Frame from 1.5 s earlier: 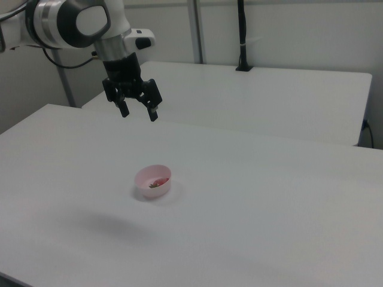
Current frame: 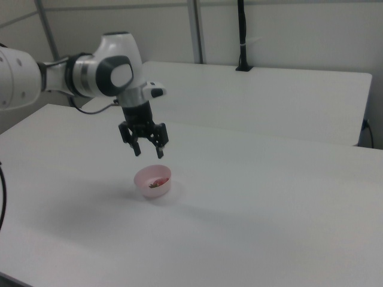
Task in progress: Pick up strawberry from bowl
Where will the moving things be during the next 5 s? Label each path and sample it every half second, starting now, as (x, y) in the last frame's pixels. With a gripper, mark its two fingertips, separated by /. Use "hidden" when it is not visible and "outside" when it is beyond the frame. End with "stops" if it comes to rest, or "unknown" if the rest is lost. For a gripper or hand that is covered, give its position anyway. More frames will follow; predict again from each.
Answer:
red strawberry: (159, 184) (159, 184) (156, 184) (153, 182) (153, 178) (154, 174) (176, 162) (218, 188) (238, 197) (241, 196) (241, 196)
black robot gripper: (138, 155)/(160, 157) (141, 172)/(161, 173) (143, 183)/(163, 182) (144, 183)/(163, 182) (146, 179)/(162, 179) (149, 174)/(162, 175) (171, 161)/(185, 164) (212, 188)/(227, 191) (213, 173)/(233, 178) (165, 138)/(190, 145) (110, 118)/(136, 123)

